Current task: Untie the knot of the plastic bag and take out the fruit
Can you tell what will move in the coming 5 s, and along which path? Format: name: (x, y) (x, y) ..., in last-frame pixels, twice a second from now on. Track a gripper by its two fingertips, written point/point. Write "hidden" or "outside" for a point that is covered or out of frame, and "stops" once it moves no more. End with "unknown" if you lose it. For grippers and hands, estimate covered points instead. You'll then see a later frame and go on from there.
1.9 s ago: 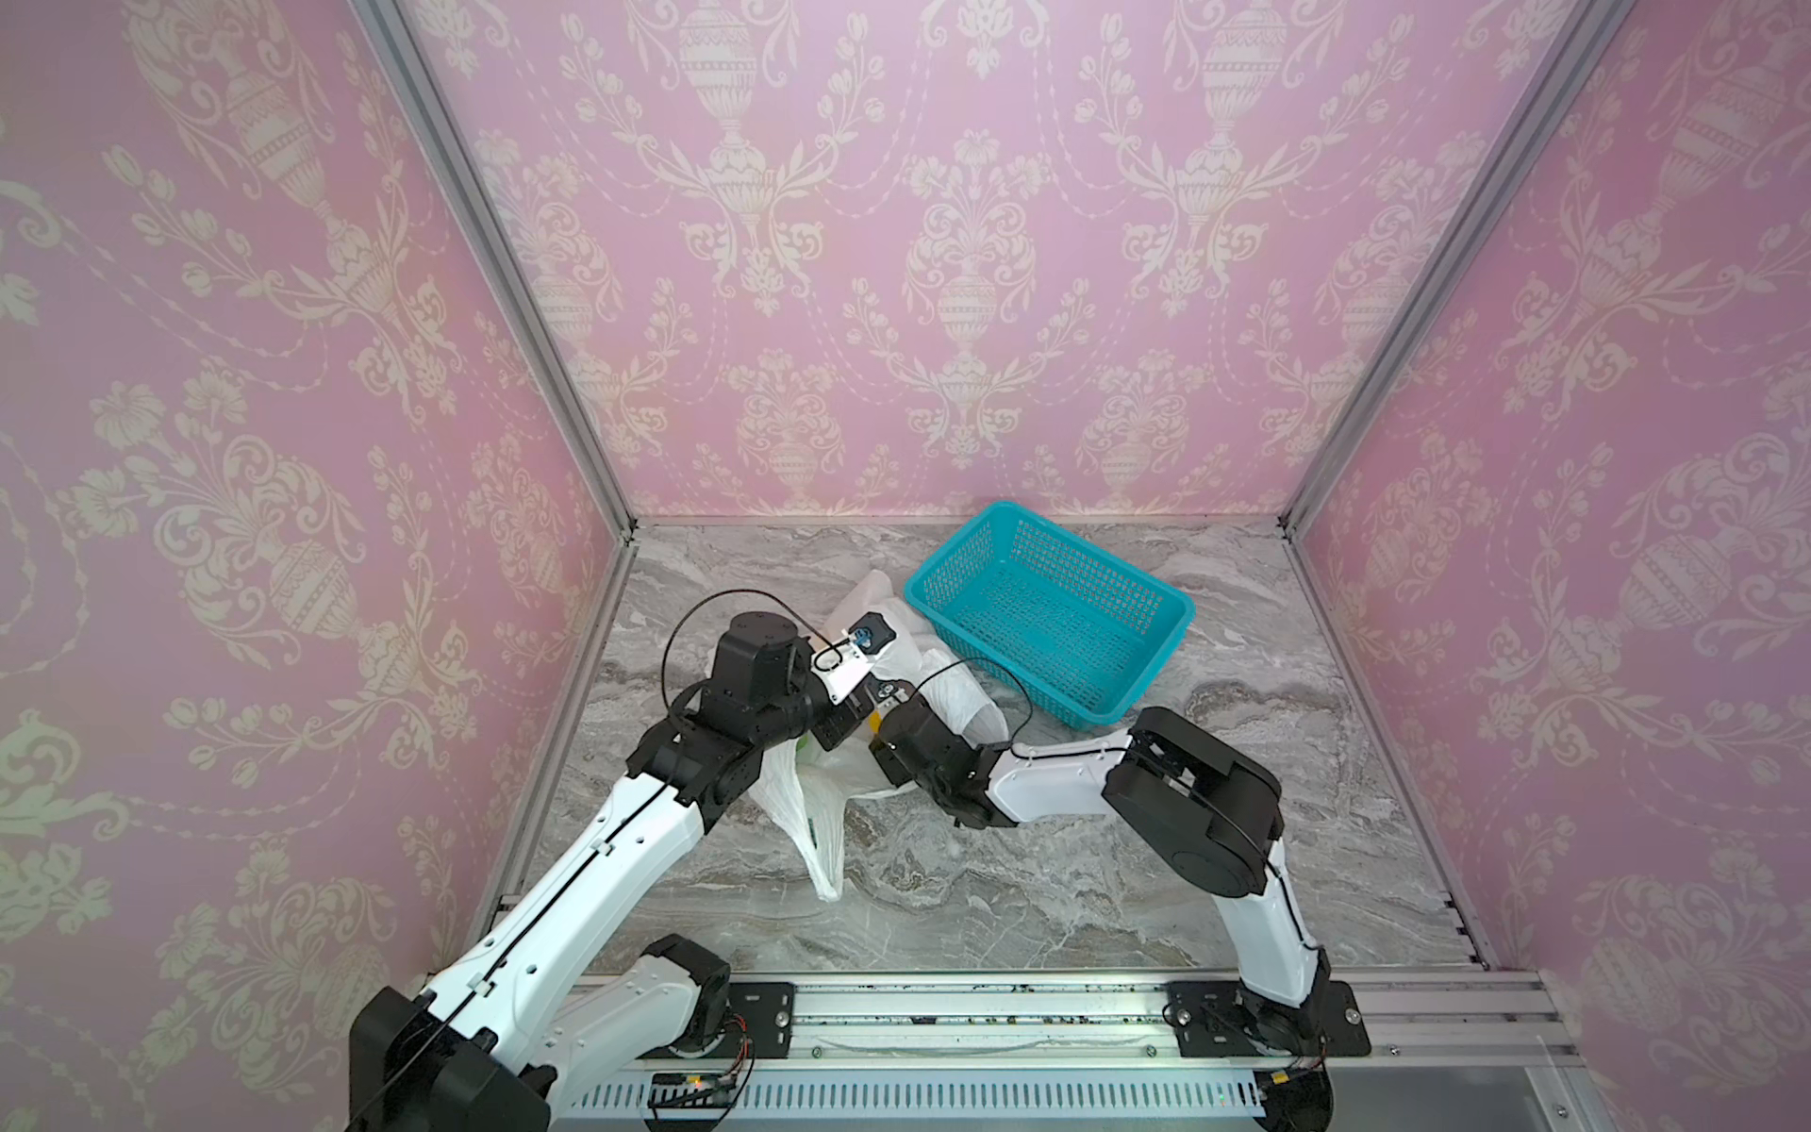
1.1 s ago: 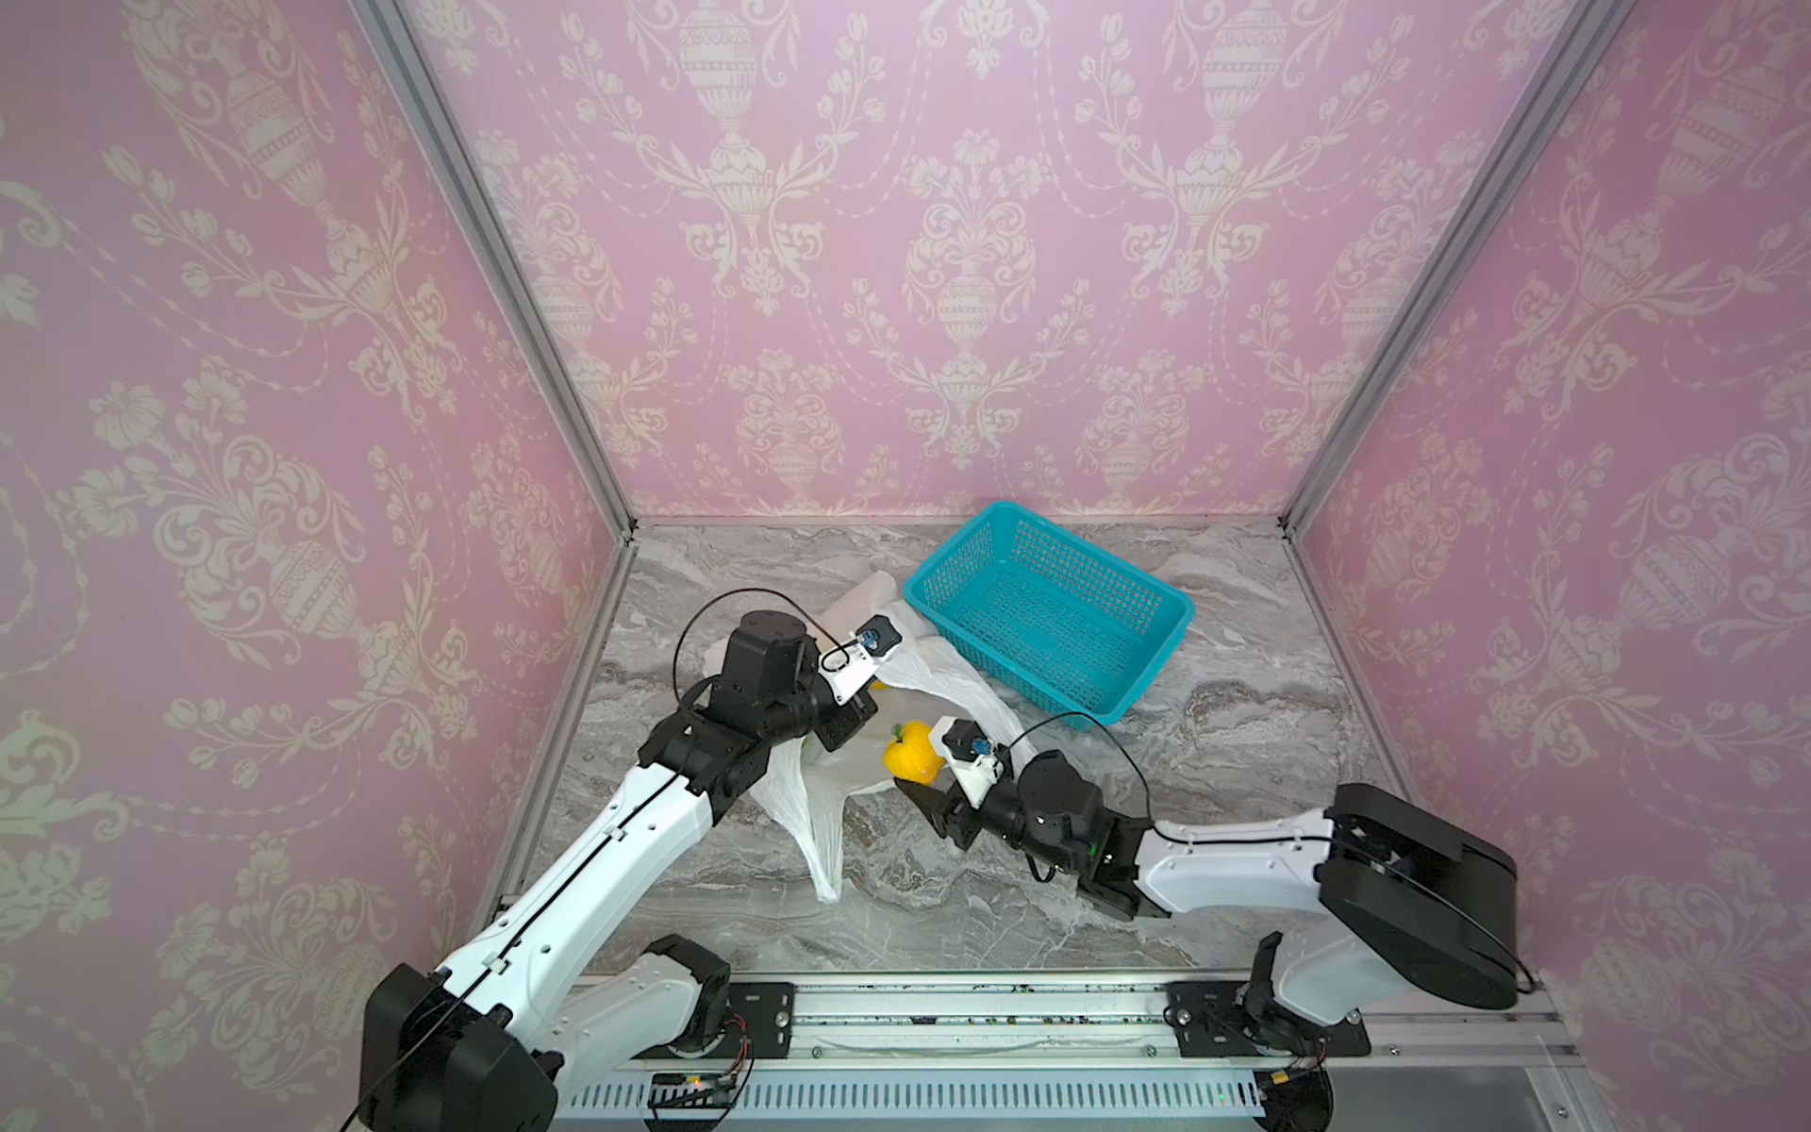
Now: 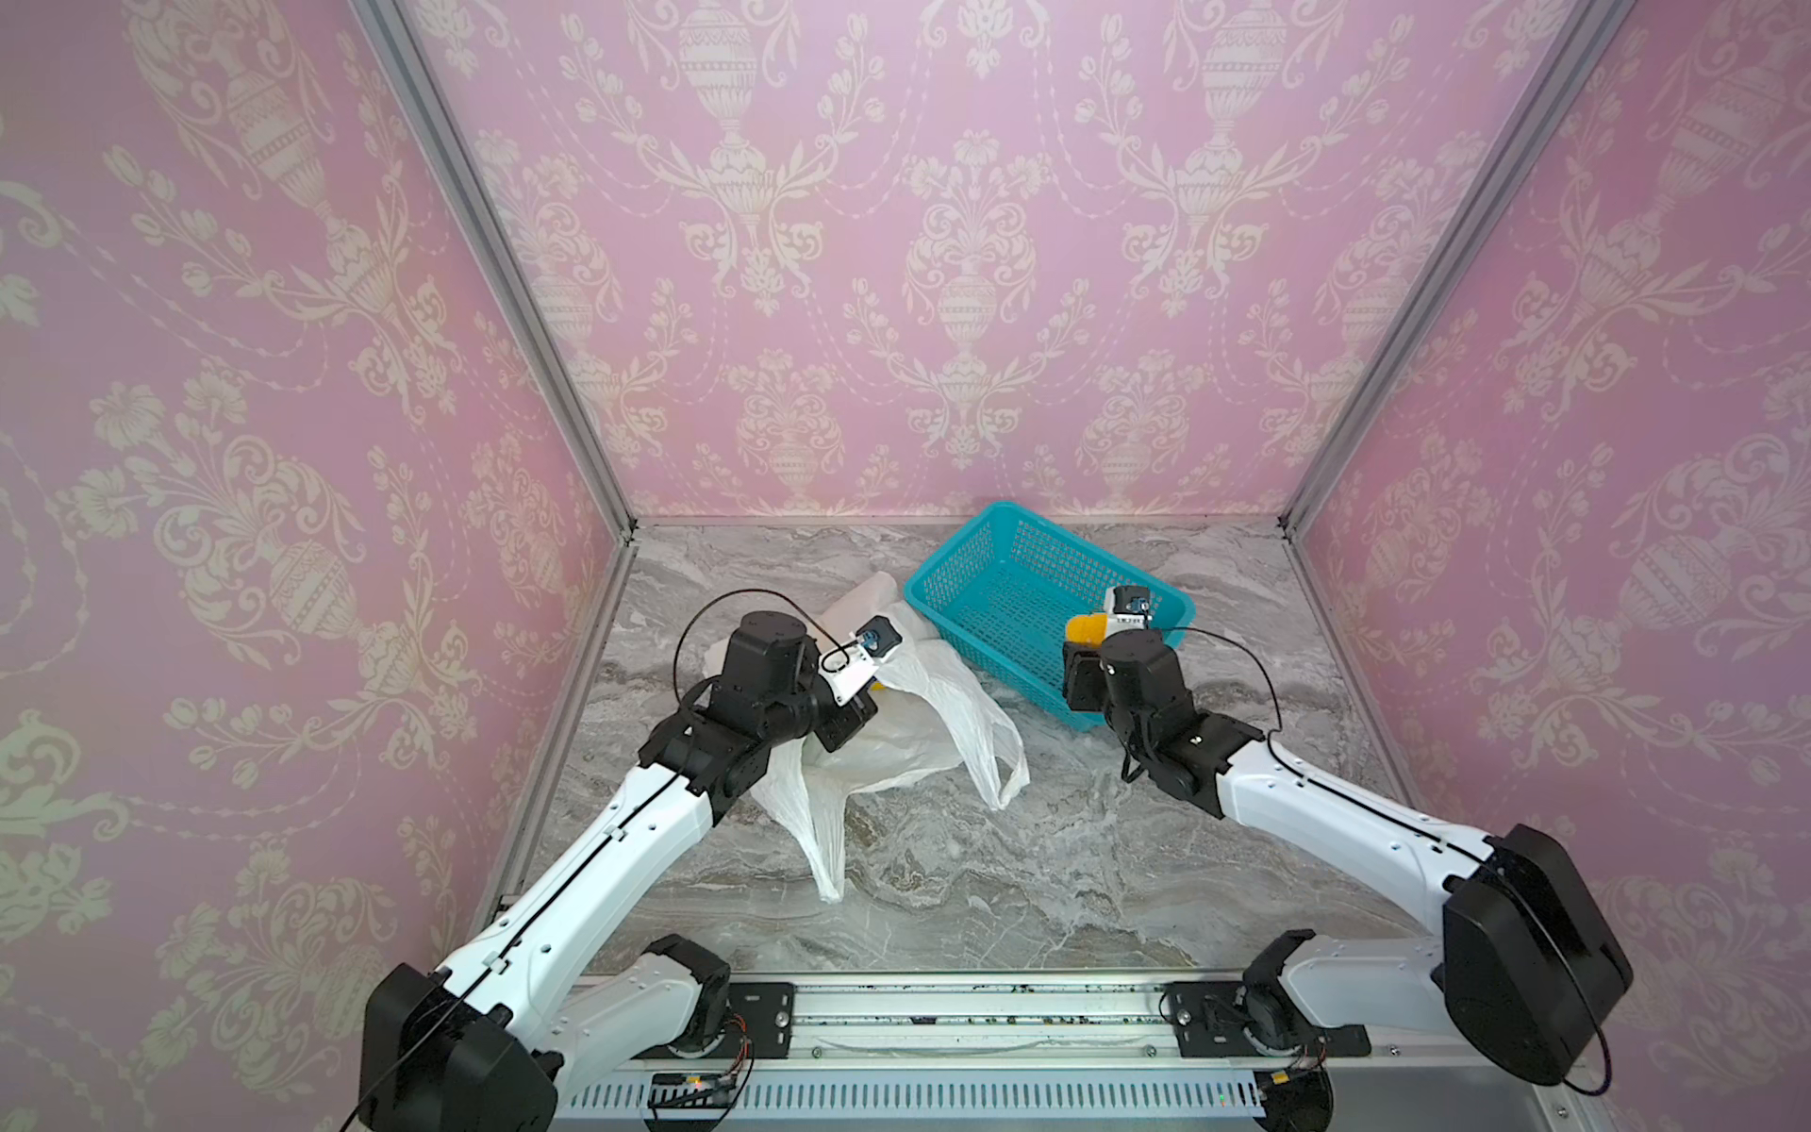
teal plastic basket: (1050, 611) (1050, 611) (1061, 624) (1064, 628) (1064, 634) stops
yellow apple with stem: (1092, 637) (1108, 650) (1125, 677) (1126, 685) hidden hidden (1112, 722) hidden (1115, 724) stops
robot's right gripper: (1068, 646)/(1110, 647) (1088, 660)/(1127, 666) (1104, 693)/(1142, 704) (1107, 696)/(1147, 706) (1079, 679)/(1117, 685) (1075, 686)/(1115, 691) (1072, 670)/(1141, 680) (1045, 692)/(1096, 680) (885, 796)/(917, 764) (855, 745)/(882, 730) (791, 767)/(847, 740)

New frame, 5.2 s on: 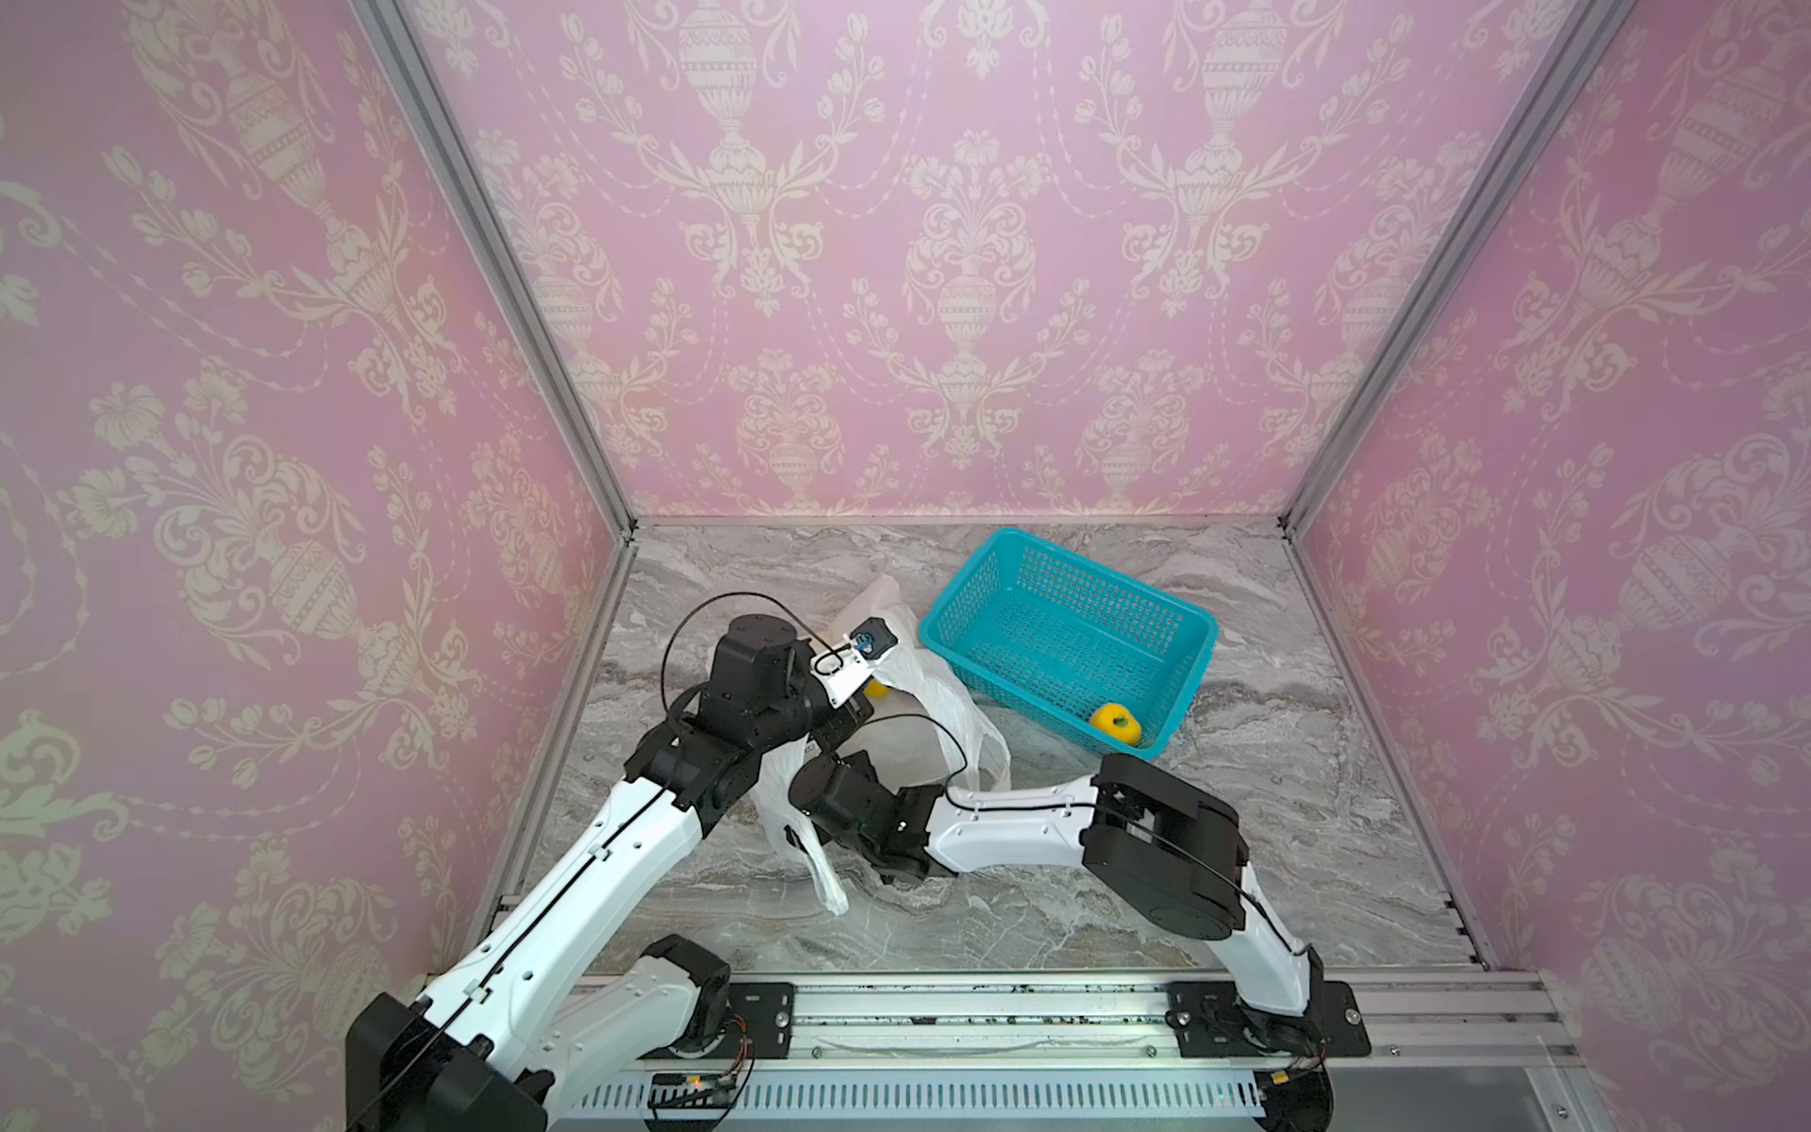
round yellow lemon: hidden hidden hidden hidden (874, 733) (933, 722) (1064, 676) (1101, 659) hidden hidden (1081, 691)
robot's right gripper: (767, 801)/(831, 766) (816, 751)/(881, 726) (789, 729)/(850, 707) (800, 709)/(840, 693) (841, 731)/(880, 709) (887, 737)/(925, 705) (1032, 682)/(1077, 664) (1079, 661)/(1123, 667) (1050, 669)/(1113, 683) (1103, 653)/(1155, 682) (1030, 693)/(1078, 681)

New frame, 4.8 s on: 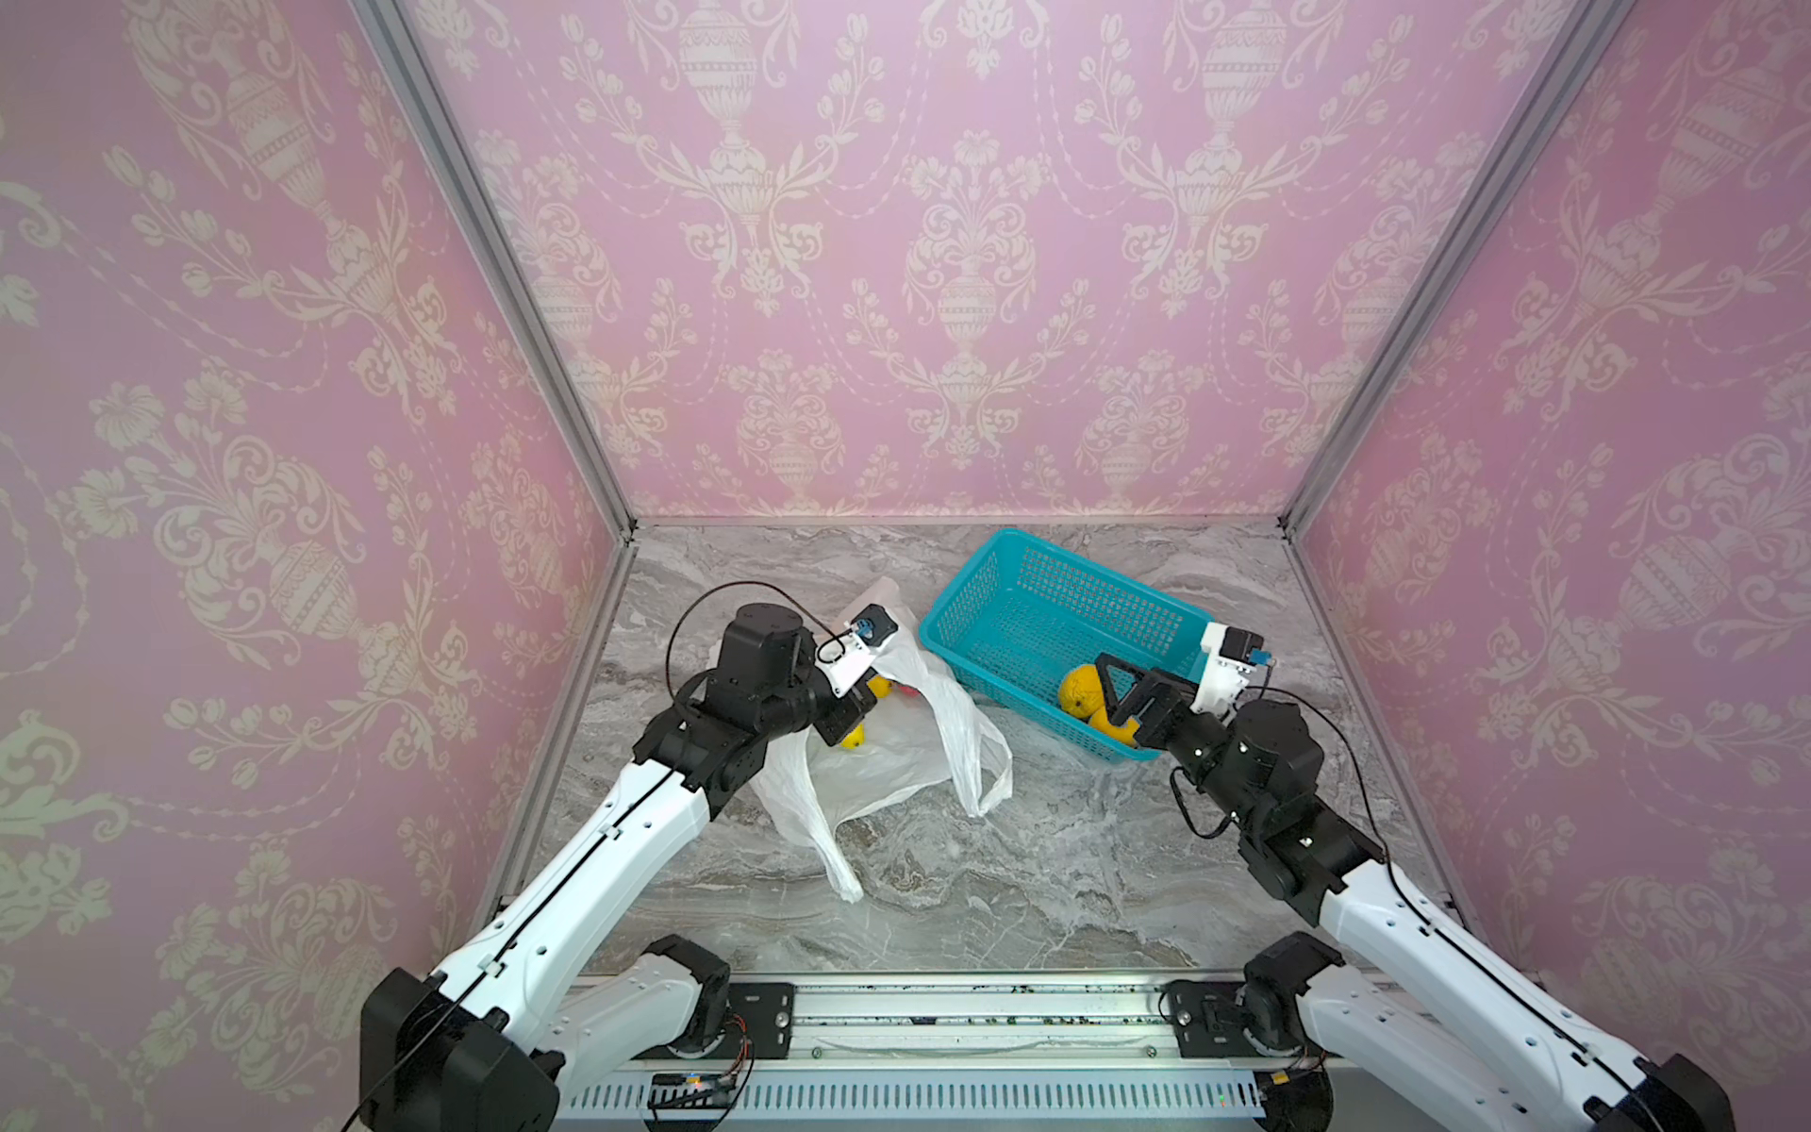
long yellow fruit: (846, 722) (846, 722) (846, 722) (846, 722) hidden hidden (929, 703) (1065, 691) (1147, 663) (1140, 642) hidden
robot's right gripper: (1099, 658)/(1147, 671) (936, 746)/(959, 724) (848, 763)/(870, 743) (820, 749)/(857, 726) (807, 720)/(848, 705) (843, 740)/(863, 730) (915, 733)/(934, 719) (1054, 717)/(1074, 706) (1135, 672)/(1157, 675) (1117, 665)/(1137, 671) (1105, 679)/(1132, 687)

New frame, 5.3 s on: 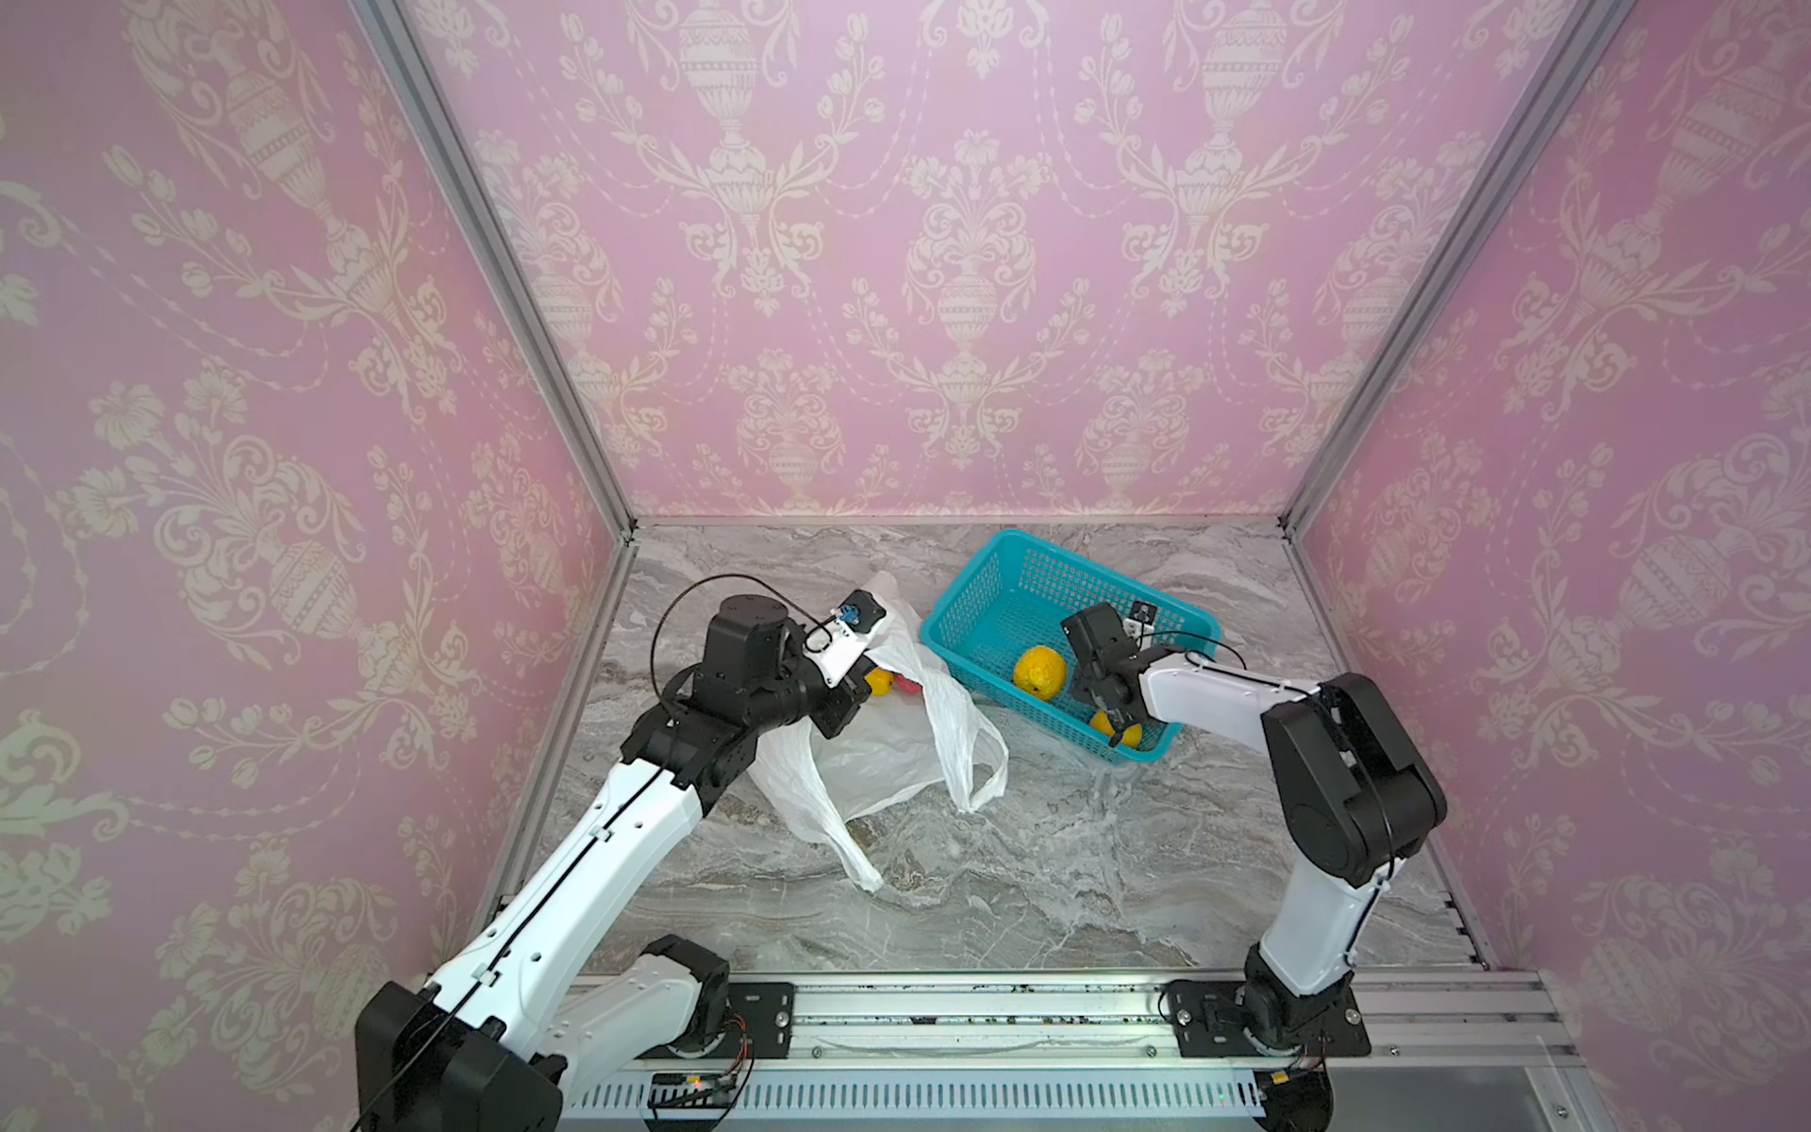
robot's left gripper: (879, 658)/(881, 659) (881, 659)/(882, 661) (881, 659)/(882, 661) (882, 661)/(883, 662) (882, 661)/(883, 663) (883, 661)/(884, 663) (886, 662)/(887, 664) (893, 682)/(894, 684) stops
robot's right gripper: (1094, 679)/(1145, 695) (1100, 667)/(1169, 692) (1109, 682)/(1176, 693) (971, 756)/(1034, 713) (871, 767)/(913, 728) (846, 741)/(890, 713) (872, 691)/(925, 675) (885, 678)/(946, 670) (878, 703)/(948, 697) (902, 700)/(959, 702) (905, 703)/(949, 703)

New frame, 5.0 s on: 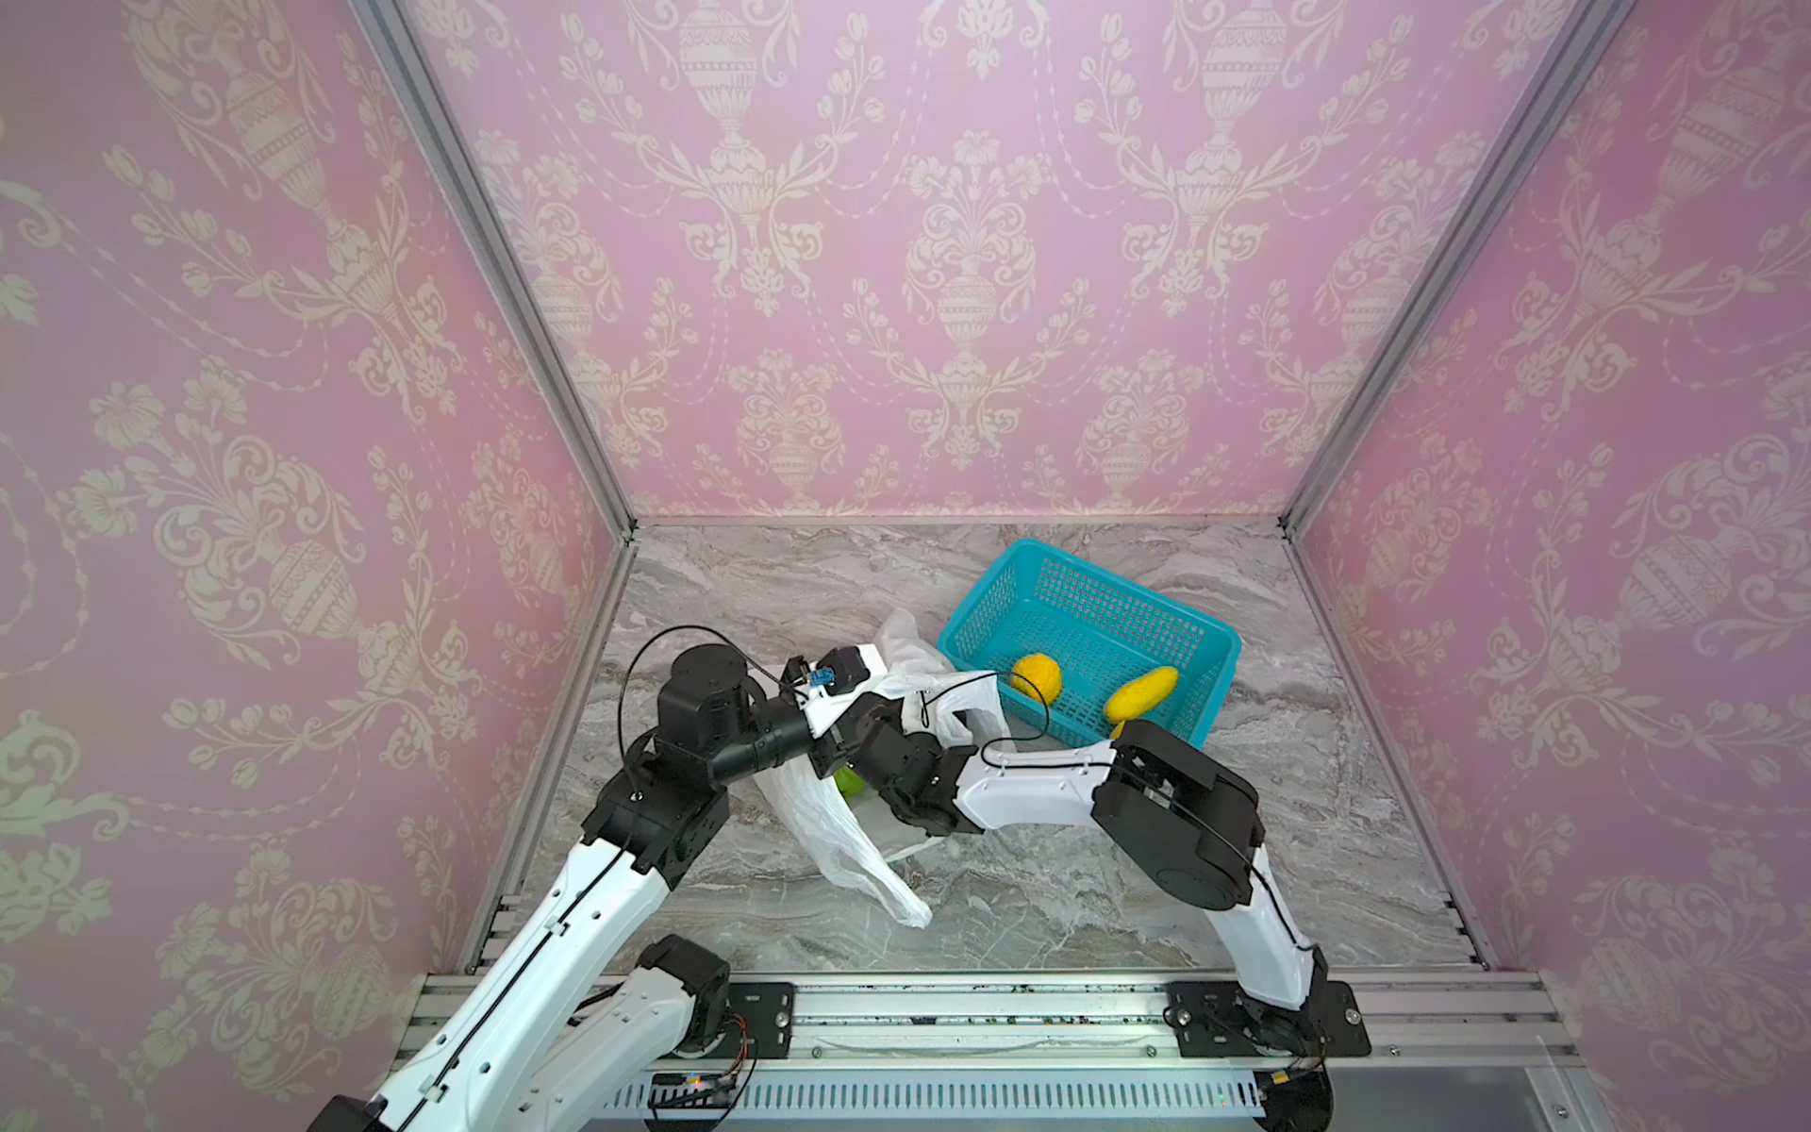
round red fruit: hidden (897, 741) (966, 745) (1103, 730) (1152, 695) hidden (1104, 707) stops
robot's right gripper: (905, 703)/(949, 703) (880, 732)/(926, 718) (893, 769)/(940, 743) (1087, 737)/(1129, 721) (1166, 679)/(1211, 691) (1097, 669)/(1138, 680) (1084, 670)/(1137, 688) (1116, 669)/(1179, 691) (1061, 741)/(1103, 710) (912, 810)/(945, 758) (861, 788)/(878, 764)

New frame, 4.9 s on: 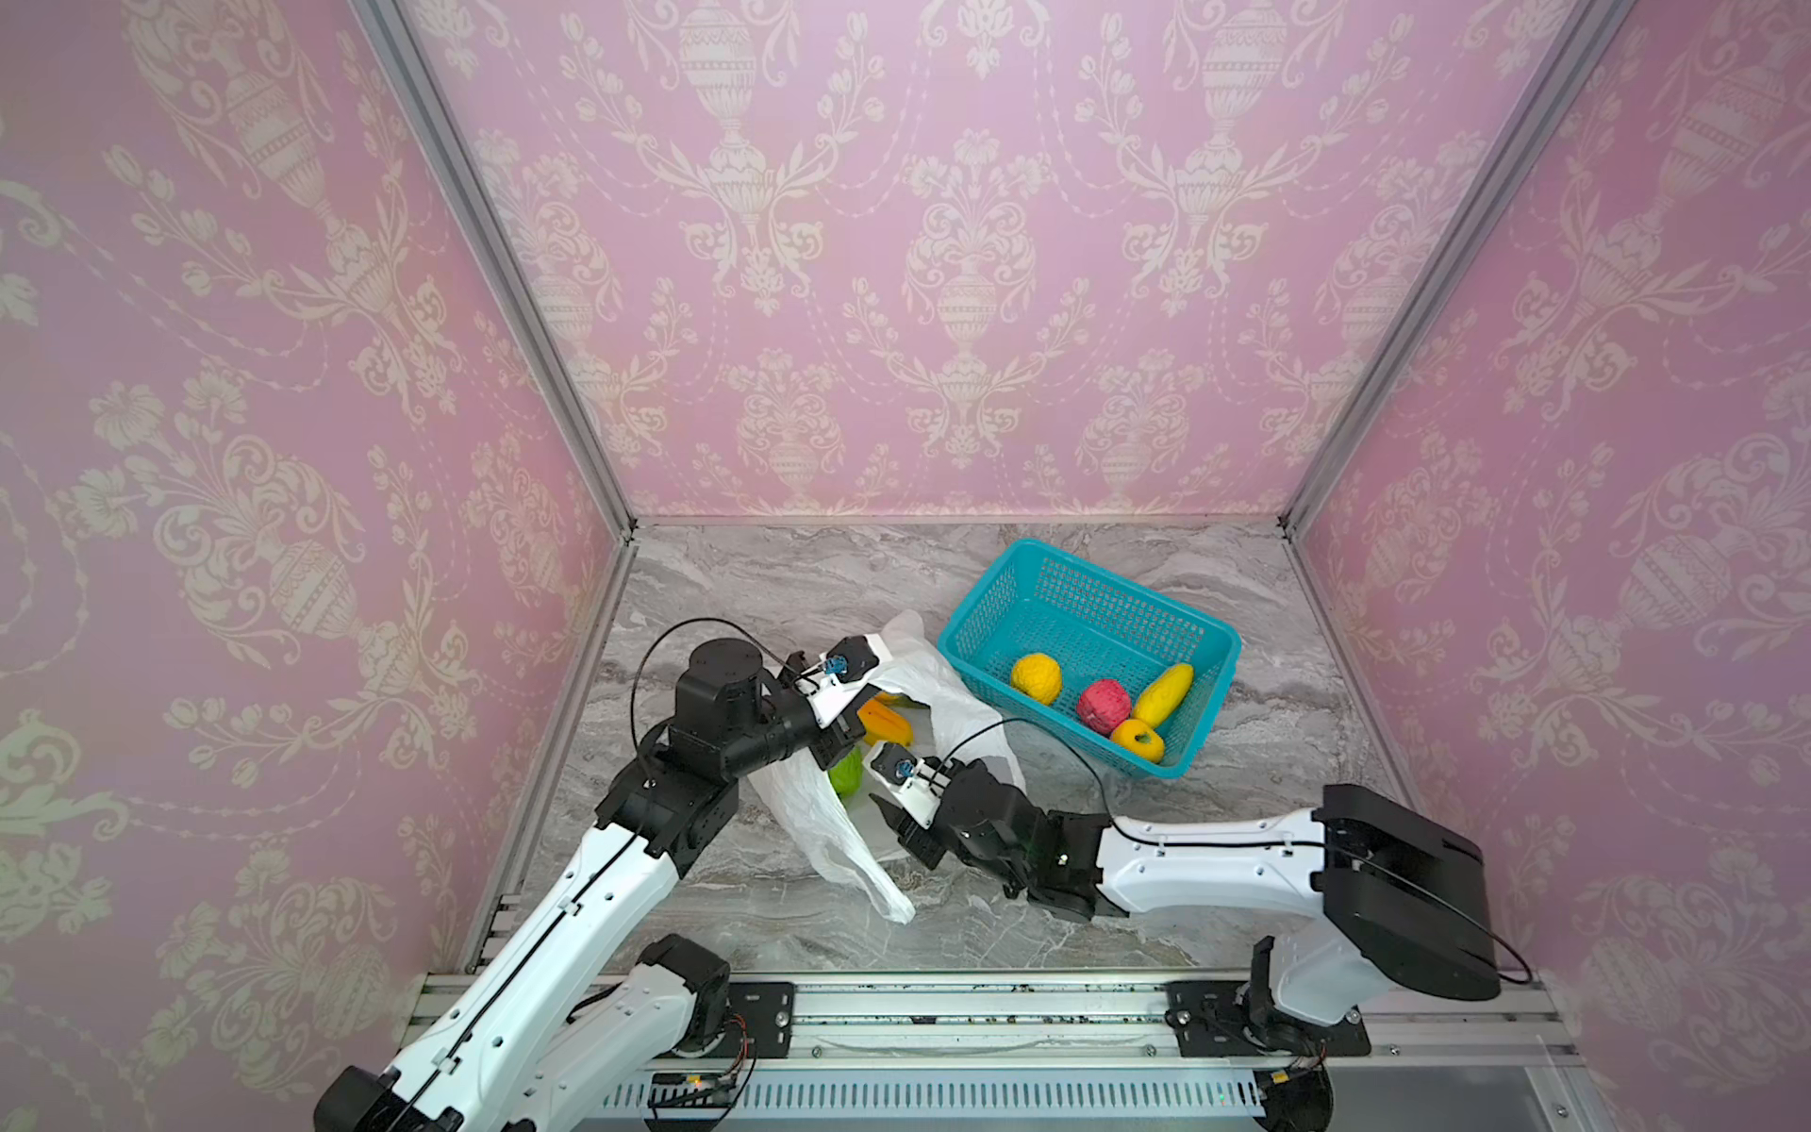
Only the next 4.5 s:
light green fruit: (840, 767) hidden hidden hidden hidden (956, 748) (1116, 735) hidden hidden hidden
robot's right gripper: (872, 796)/(893, 766) (811, 768)/(846, 731) (796, 756)/(850, 716) (812, 744)/(847, 723) (861, 736)/(898, 716) (909, 739)/(947, 715) (1086, 714)/(1123, 697) (1137, 673)/(1181, 680) (1065, 671)/(1104, 672) (1057, 669)/(1127, 673)

